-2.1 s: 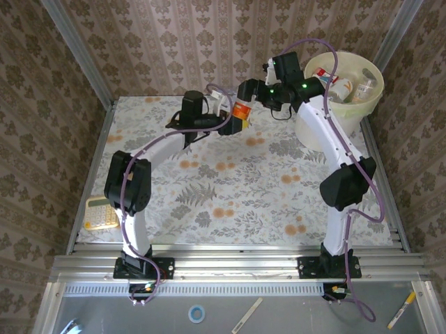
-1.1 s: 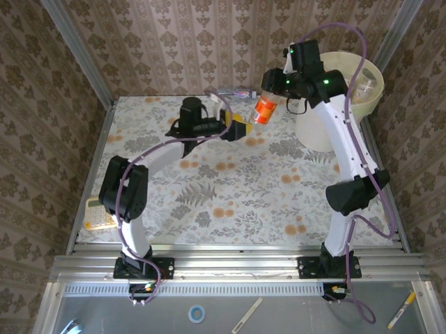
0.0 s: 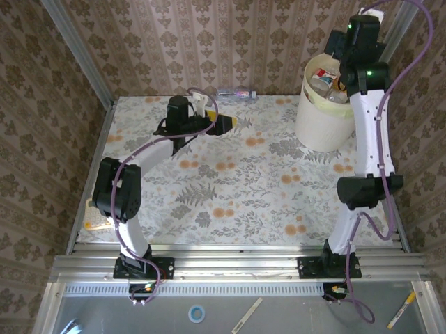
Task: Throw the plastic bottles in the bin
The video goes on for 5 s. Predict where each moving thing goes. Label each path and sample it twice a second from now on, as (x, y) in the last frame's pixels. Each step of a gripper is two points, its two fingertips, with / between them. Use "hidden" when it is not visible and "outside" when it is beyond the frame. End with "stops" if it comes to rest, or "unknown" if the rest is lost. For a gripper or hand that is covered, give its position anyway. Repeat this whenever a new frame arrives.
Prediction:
bottle with orange label: (341, 85) (339, 89) (335, 89) (335, 89) (335, 89) (335, 89) (335, 89) (335, 89) (335, 89) (346, 91) (358, 92)
white bin with yellow rim: (339, 102) (339, 102) (339, 102) (339, 102) (339, 102) (339, 102) (339, 102) (339, 102) (339, 102) (348, 103) (358, 104)
robot's left gripper: (222, 114)/(235, 118) (218, 114)/(233, 117) (207, 111)/(222, 110) (191, 105)/(208, 104) (175, 121)/(195, 121) (167, 140)/(188, 136) (166, 140)/(187, 136) (165, 128)/(186, 122) (166, 110)/(186, 103) (174, 110)/(192, 104) (176, 112)/(193, 105)
robot's right gripper: (342, 36)/(372, 44) (333, 23)/(367, 33) (260, 60)/(288, 64) (234, 91)/(252, 97) (240, 94)/(243, 96) (249, 85)/(252, 87) (247, 89)/(249, 91) (245, 94)/(247, 96) (246, 100)/(248, 102) (258, 90)/(261, 95) (258, 90)/(260, 97)

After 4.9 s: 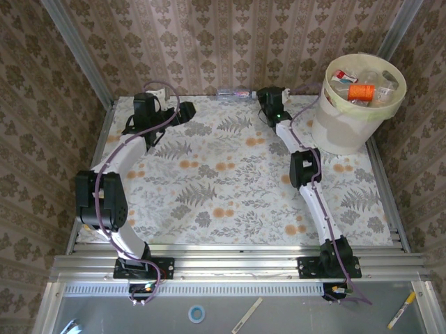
clear bottle with white cap: (236, 95) (225, 95) (225, 95) (225, 95) (223, 95) (222, 95) (222, 95) (222, 95) (222, 95) (222, 95) (230, 96)
robot's left gripper: (175, 112)/(193, 105) (173, 117)/(190, 110) (160, 111)/(176, 99) (183, 104)/(194, 93) (184, 116)/(196, 104) (172, 120)/(184, 108) (174, 107)/(188, 95) (194, 98)/(203, 88) (197, 97)/(207, 86) (198, 97)/(206, 87) (216, 95)/(222, 88)
robot's right gripper: (261, 90)/(264, 96) (239, 96)/(241, 100) (222, 110)/(224, 113) (251, 87)/(253, 91) (252, 94)/(253, 98) (232, 98)/(233, 102) (217, 102)/(221, 110) (236, 86)/(247, 95) (250, 104)/(260, 112) (247, 89)/(256, 98) (249, 92)/(258, 101)

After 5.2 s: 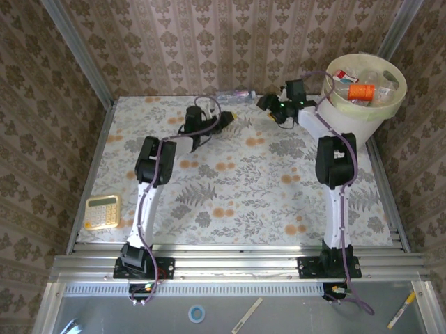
clear bottle with white cap: (235, 96) (235, 97) (235, 99) (236, 99) (241, 99) (245, 99) (245, 98) (244, 98) (243, 98) (234, 95) (220, 95)
robot's left gripper: (231, 119)/(236, 114) (207, 86)/(219, 81) (205, 97)/(220, 91) (202, 92)/(216, 84) (218, 98)/(230, 92) (230, 119)/(241, 119) (203, 89)/(218, 84) (220, 93)/(233, 86) (218, 99)/(230, 91) (212, 96)/(223, 87) (179, 99)/(192, 88)
robot's right gripper: (259, 104)/(268, 113) (259, 93)/(270, 101) (257, 109)/(267, 116) (257, 107)/(267, 114) (256, 106)/(267, 114) (261, 113)/(272, 120) (260, 93)/(271, 101) (262, 91)/(271, 98) (262, 91)/(268, 97) (252, 90)/(255, 96) (211, 105)/(213, 109)

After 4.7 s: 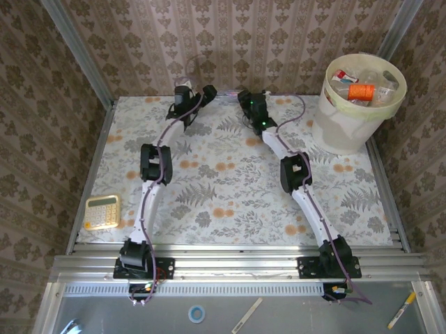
clear bottle with white cap: (227, 95) (215, 95) (209, 96) (210, 99) (207, 99) (203, 99) (201, 97) (201, 97) (201, 99) (202, 95) (203, 94)
robot's left gripper: (204, 97)/(215, 87) (169, 92)/(184, 81) (201, 88)/(219, 81) (208, 86)/(222, 78) (210, 82)/(218, 74) (202, 101)/(209, 94) (164, 97)/(176, 82) (177, 89)/(190, 76) (179, 106)/(188, 90) (192, 100)/(196, 82) (194, 94)/(194, 81)
robot's right gripper: (240, 92)/(243, 98) (199, 118)/(202, 121) (241, 85)/(249, 91) (244, 118)/(252, 123) (251, 120)/(259, 125) (257, 121)/(264, 126) (256, 117)/(263, 122) (254, 119)/(262, 124) (254, 121)/(262, 126) (254, 123)/(263, 127) (255, 125)/(264, 129)

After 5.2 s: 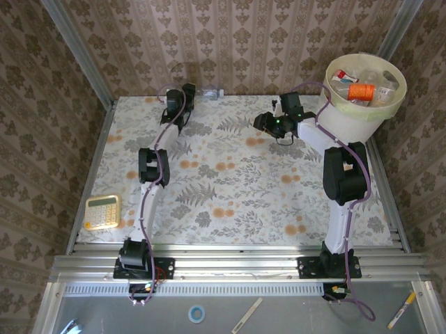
clear bottle with white cap: (203, 93) (203, 95) (205, 100) (221, 118) (238, 136) (242, 144) (244, 151) (237, 150) (227, 149) (224, 148) (229, 131)
robot's left gripper: (194, 93)/(194, 84) (194, 94)/(194, 93) (190, 100)/(190, 100) (194, 114)/(194, 114) (226, 131)/(226, 131) (231, 139)/(231, 139) (236, 142)/(236, 142) (235, 141)/(235, 141) (194, 130)/(201, 126) (176, 127)/(187, 120) (176, 104)/(194, 97)
robot's right gripper: (255, 125)/(264, 129) (256, 133)/(264, 138) (257, 137)/(265, 141) (255, 124)/(267, 127) (233, 144)/(245, 138) (243, 155)/(255, 146) (241, 160)/(251, 152) (234, 162)/(244, 154) (221, 155)/(233, 148) (224, 160)/(233, 154) (234, 145)/(245, 138)

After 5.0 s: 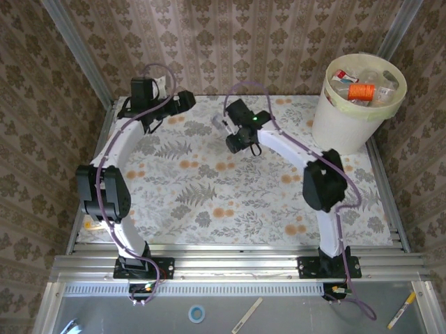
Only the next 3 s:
clear bottle with white cap: (229, 131) (287, 108) (330, 87) (352, 73) (354, 68) stops
robot's left gripper: (176, 105)/(194, 98) (202, 98)/(219, 94) (205, 97)/(223, 93) (207, 98)/(224, 93) (198, 108)/(216, 103) (154, 135)/(177, 129) (127, 169)/(152, 164)
robot's right gripper: (234, 145)/(244, 139) (286, 128)/(300, 127) (321, 109)/(336, 113) (336, 82)/(363, 97) (327, 95)/(354, 110) (288, 147)/(312, 148) (301, 145)/(326, 145)

